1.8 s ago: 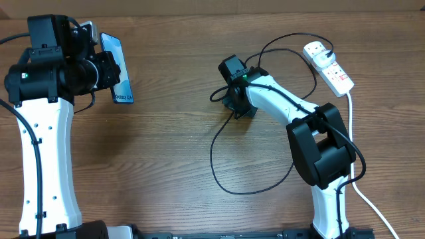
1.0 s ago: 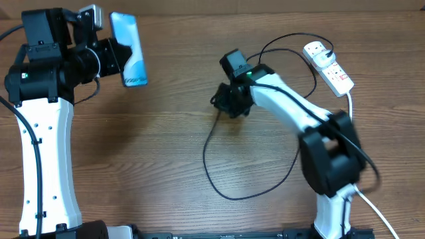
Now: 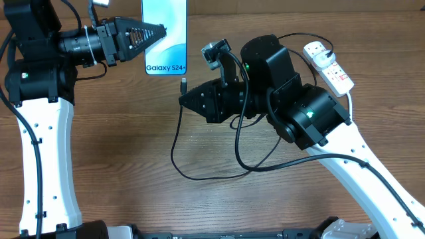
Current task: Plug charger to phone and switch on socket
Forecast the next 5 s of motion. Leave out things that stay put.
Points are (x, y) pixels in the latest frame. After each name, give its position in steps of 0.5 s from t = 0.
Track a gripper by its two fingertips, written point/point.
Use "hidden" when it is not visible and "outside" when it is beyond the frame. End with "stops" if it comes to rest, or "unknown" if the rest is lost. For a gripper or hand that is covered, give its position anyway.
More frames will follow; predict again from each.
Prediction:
black charger cable: (247, 118) (244, 118) (240, 118) stops
robot's right gripper: (183, 101)/(183, 101) (176, 102)/(176, 102) (170, 100)/(170, 100) (168, 100)/(168, 100) stops

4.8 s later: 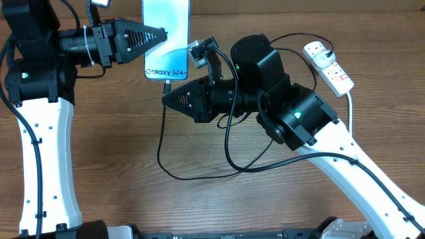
blue-screen Galaxy phone: (166, 37) (167, 38) (168, 39) (169, 39) (171, 39) (173, 39) (183, 60) (201, 92) (201, 96) (202, 99) (202, 101)
black charger cable: (240, 118) (240, 118) (241, 118) (241, 117) (242, 115) (244, 113) (246, 112) (249, 116) stops
robot's left gripper: (164, 35)/(164, 35) (164, 35)/(164, 35) (165, 37)/(165, 37) (168, 38)/(168, 38) (168, 38)/(168, 38) (170, 33)/(170, 33) (185, 65)/(185, 65) (199, 92)/(199, 92) (194, 95)/(194, 95) (202, 99)/(203, 99) (197, 101)/(201, 100)
robot's right gripper: (167, 100)/(167, 100) (167, 100)/(167, 100) (168, 101)/(168, 101) (173, 95)/(173, 95) (180, 89)/(180, 89) (204, 90)/(208, 90) (250, 91)/(257, 93) (265, 94)/(273, 97) stops

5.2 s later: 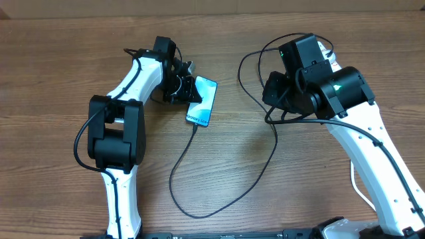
robot's left gripper: (194, 102)/(199, 101) (188, 102)/(198, 101) (175, 85)/(188, 83) (150, 33)/(183, 34) (149, 37)/(182, 37) stops
robot's right gripper: (267, 94)/(275, 97) (267, 96)/(278, 100) (282, 89)/(302, 99) (341, 50)/(365, 69) (354, 46)/(380, 65) (348, 54)/(373, 71) (339, 63)/(364, 78) (337, 62)/(362, 78) (337, 64)/(362, 80) stops

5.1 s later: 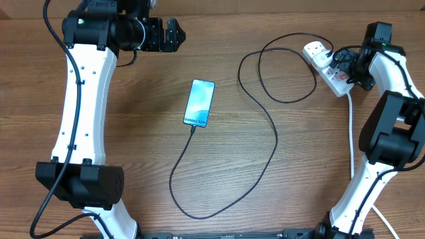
robot's right gripper: (334, 65)/(359, 81) (340, 62)/(364, 78) (347, 55)/(370, 73) (340, 63)/(362, 80) (338, 63)/(359, 80) (337, 64)/(359, 81) (337, 65)/(359, 82) (335, 64)/(358, 81) (335, 64)/(358, 82) (329, 70)/(352, 87) (365, 55)/(386, 73)

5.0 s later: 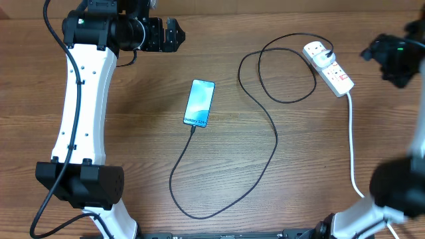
robot's right gripper: (365, 55)/(386, 73) (360, 76)/(389, 96) (339, 113)/(374, 136) (338, 113)/(373, 136) (340, 118)/(376, 141) (347, 141)/(385, 161) (339, 155)/(375, 174) (324, 158)/(358, 168) (324, 151)/(361, 155) (308, 143)/(343, 139) (303, 135)/(339, 128)

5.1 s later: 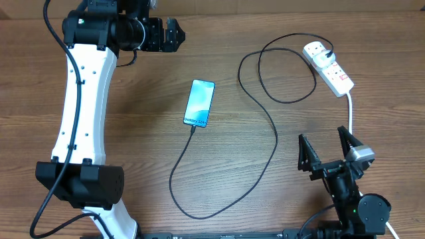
robot's right gripper: (303, 135)/(338, 126) (300, 134)/(335, 125) (299, 136)/(334, 130) (301, 135)/(336, 130) (298, 136)/(333, 130) (291, 139)/(326, 130) (295, 137)/(330, 131) stops

